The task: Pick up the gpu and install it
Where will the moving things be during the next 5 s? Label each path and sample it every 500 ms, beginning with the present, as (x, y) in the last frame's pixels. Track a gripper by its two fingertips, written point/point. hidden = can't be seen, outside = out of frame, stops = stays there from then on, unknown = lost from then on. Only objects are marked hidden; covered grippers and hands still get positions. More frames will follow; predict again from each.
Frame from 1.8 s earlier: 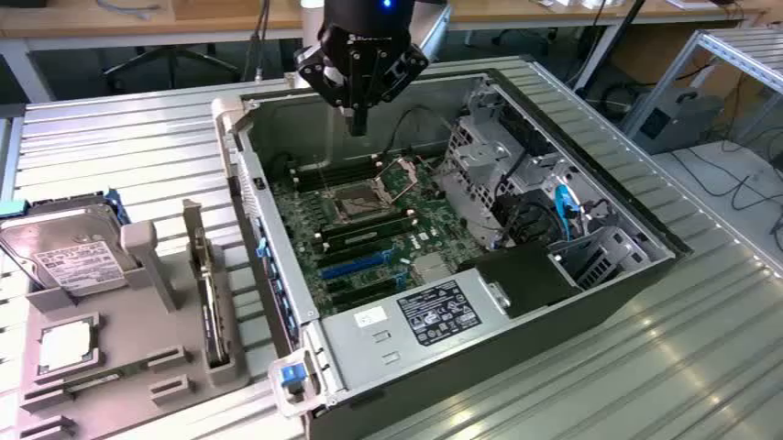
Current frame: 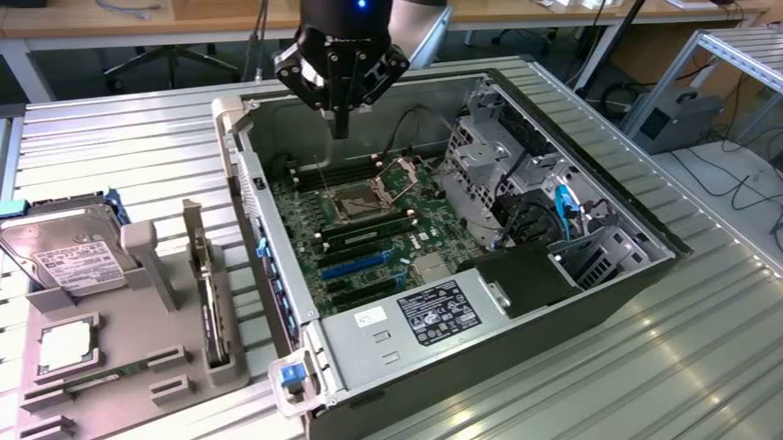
gripper: (341, 130)/(341, 130) (322, 133)/(321, 133) (304, 136)/(303, 136) (287, 139)/(286, 139) (269, 142)/(269, 142) (254, 144)/(253, 144) (242, 146)/(242, 146) (229, 148)/(229, 148) (212, 151)/(211, 152) (195, 155)/(194, 155) (184, 157)/(183, 157)

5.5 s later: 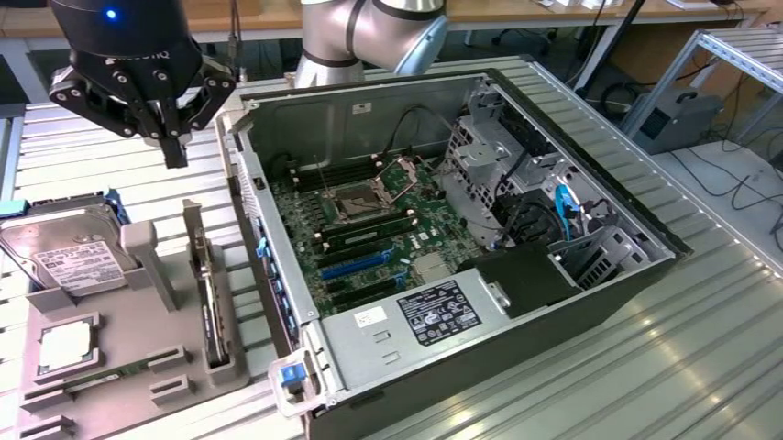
gripper: (178, 158)/(178, 158) (178, 160)/(177, 160) (179, 174)/(178, 175) (181, 194)/(181, 194) (184, 208)/(183, 208) (185, 219)/(184, 219) (186, 231)/(186, 231) (185, 238)/(184, 238) stops

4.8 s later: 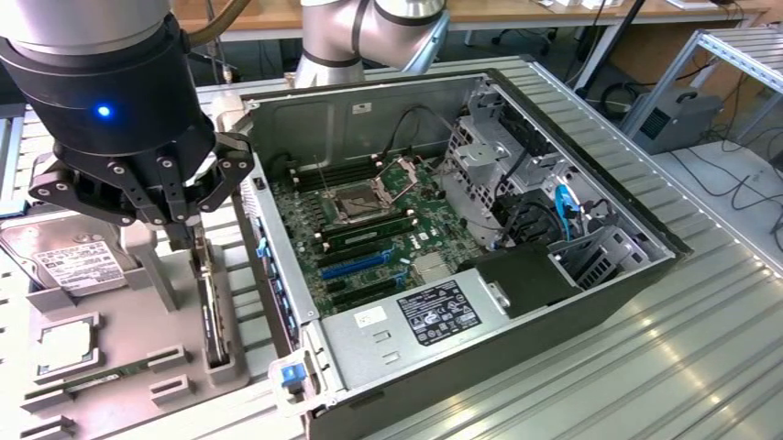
gripper: (185, 238)/(184, 238) (191, 237)/(178, 240) (206, 234)/(162, 242) (208, 241)/(166, 249) (213, 255)/(173, 263) (217, 266)/(178, 274) (219, 274)/(182, 282) (222, 283)/(186, 291) (224, 289)/(189, 297) (226, 294)/(191, 302) (223, 295)/(188, 303)

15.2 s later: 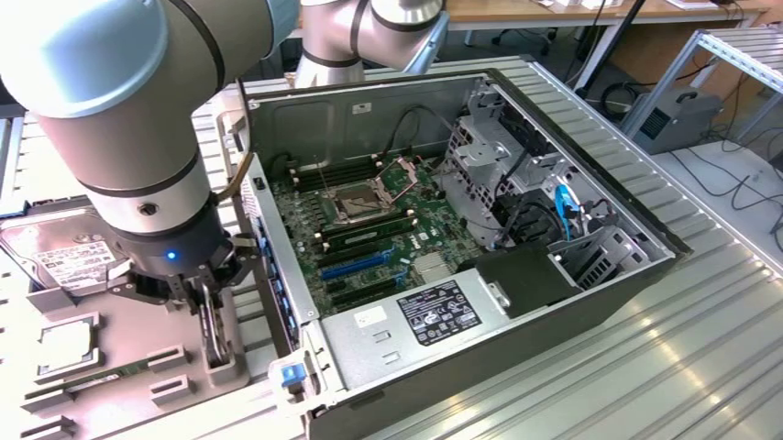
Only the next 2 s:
graphics card with metal bracket: (208, 298) (204, 290) (197, 277) (191, 265) (186, 252)
gripper: (216, 298)/(200, 303) (213, 290)/(196, 294) (208, 276)/(190, 281) (203, 263)/(184, 267) (198, 249)/(178, 254)

